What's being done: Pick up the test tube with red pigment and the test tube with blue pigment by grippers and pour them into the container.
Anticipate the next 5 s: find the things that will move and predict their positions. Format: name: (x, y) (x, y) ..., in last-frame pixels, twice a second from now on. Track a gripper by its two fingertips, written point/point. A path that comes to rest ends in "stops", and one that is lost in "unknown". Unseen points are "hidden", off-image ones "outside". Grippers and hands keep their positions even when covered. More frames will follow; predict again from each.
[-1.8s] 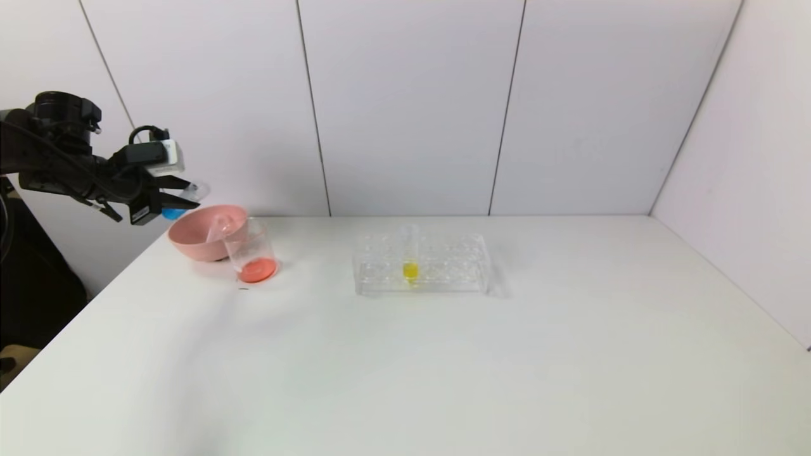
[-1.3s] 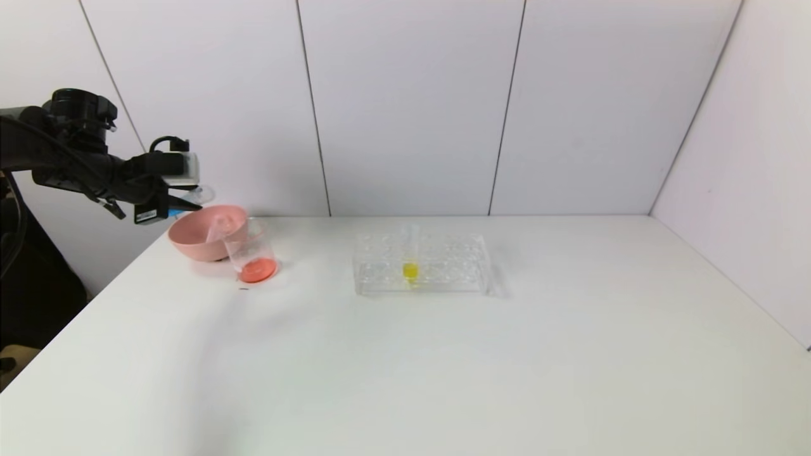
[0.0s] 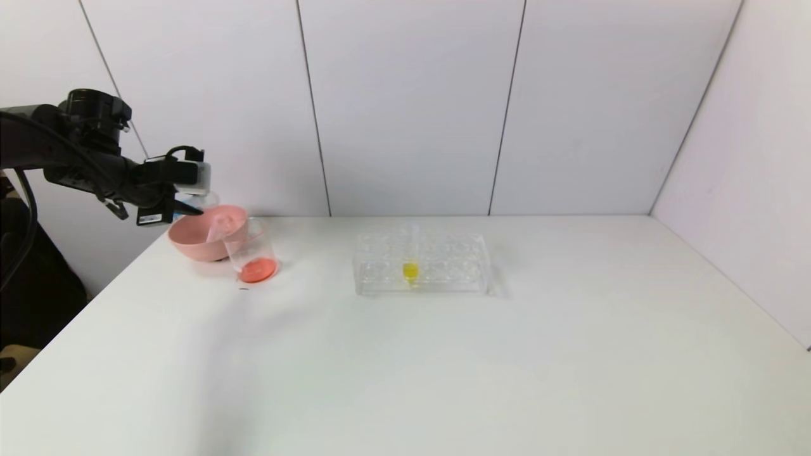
test tube with blue pigment: (193, 206) (192, 211) (189, 220) (183, 223) (183, 223) (193, 222) (202, 223) (207, 222) (211, 219) stops
robot's left gripper: (199, 197)/(199, 209) (200, 201)/(199, 213) (195, 209)/(194, 221) (191, 215)/(190, 226) (188, 213)/(186, 225) (195, 213)/(193, 225) (199, 218)/(198, 229) stops

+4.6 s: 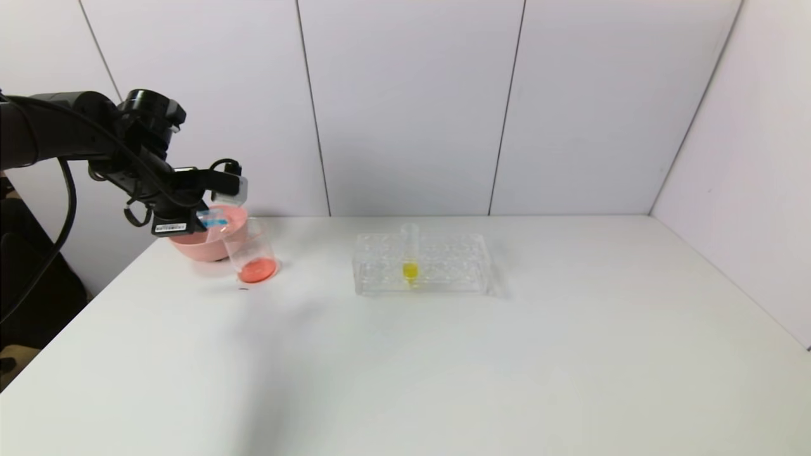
robot's left gripper: (203, 214)/(202, 225) (205, 213)/(204, 225) (208, 212)/(206, 223) (205, 207)/(204, 219) (204, 205)/(203, 216) (203, 204)/(201, 216) (201, 204)/(199, 216) (202, 204)/(200, 216) (202, 204)/(200, 216) (200, 203)/(198, 214) (203, 198)/(200, 209)

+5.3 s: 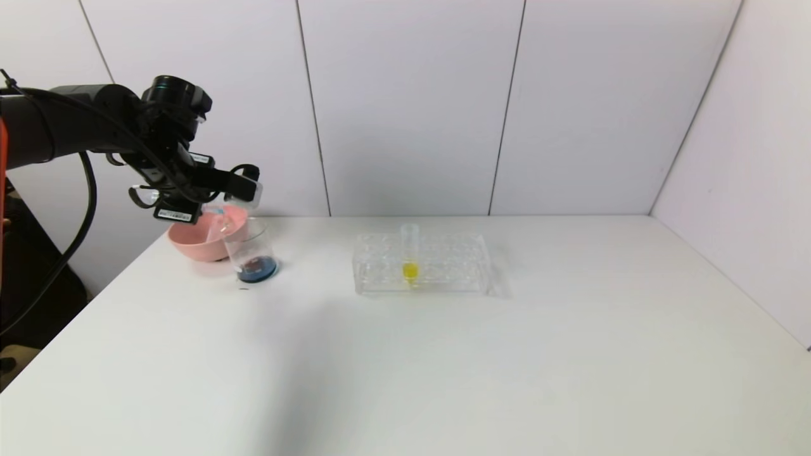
test tube with blue pigment: (214, 206) (214, 206) (215, 203) (211, 187) (206, 167) (197, 141) (195, 148) (206, 181) (213, 201) (217, 212) (222, 224)
robot's left gripper: (202, 197)/(199, 209) (201, 197)/(197, 209) (203, 195)/(201, 207) (226, 187)/(231, 197) (211, 148)/(222, 154) (188, 99)/(202, 102) (187, 129)/(200, 130) (197, 165)/(209, 164) (206, 189)/(217, 188) (207, 193)/(221, 193) (192, 188)/(235, 187)

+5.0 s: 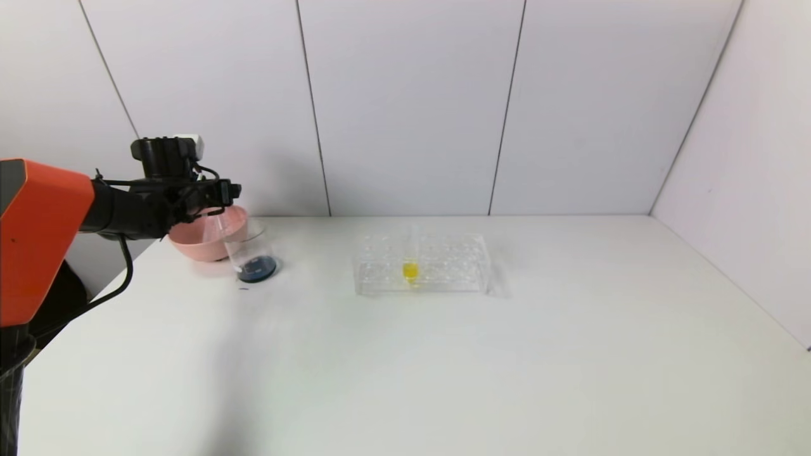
robot's left gripper: (192, 188)/(235, 187) (182, 153)/(236, 154) (119, 73)/(194, 80) outside/(73, 132) outside outside outside outside outside stops

